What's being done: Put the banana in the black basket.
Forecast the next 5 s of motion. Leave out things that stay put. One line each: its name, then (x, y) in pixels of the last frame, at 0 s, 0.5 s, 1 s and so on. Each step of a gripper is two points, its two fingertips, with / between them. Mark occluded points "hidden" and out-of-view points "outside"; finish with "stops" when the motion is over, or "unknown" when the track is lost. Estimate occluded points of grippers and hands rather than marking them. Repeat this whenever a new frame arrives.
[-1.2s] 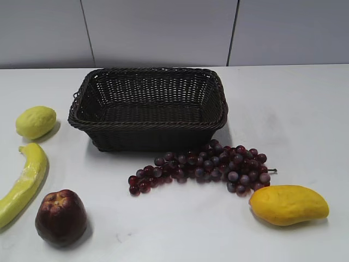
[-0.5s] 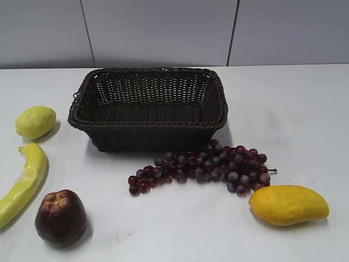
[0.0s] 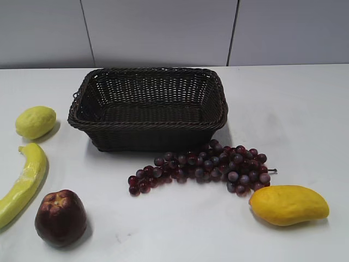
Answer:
yellow banana: (23, 187) (23, 187) (23, 187) (23, 187) (23, 187) (20, 190) (11, 183) (21, 100) (91, 65) (141, 64) (158, 100)
robot's left gripper: outside outside outside/(25, 167) (9, 172)/(41, 174) (15, 180)/(45, 183) (22, 180)/(43, 183) (6, 192)/(28, 195) (10, 61)/(34, 59) (95, 19)/(116, 15) (150, 62)/(166, 73) (146, 60)/(170, 75)

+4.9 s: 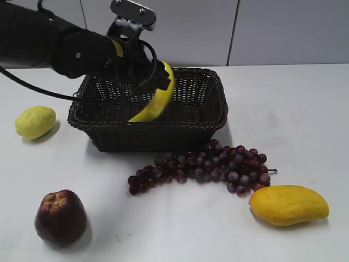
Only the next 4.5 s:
yellow banana: (159, 96) (154, 111) (153, 115) stops
robot's left gripper: (147, 66)/(170, 81) (122, 52)/(151, 66) (50, 42)/(87, 57) outside outside stops

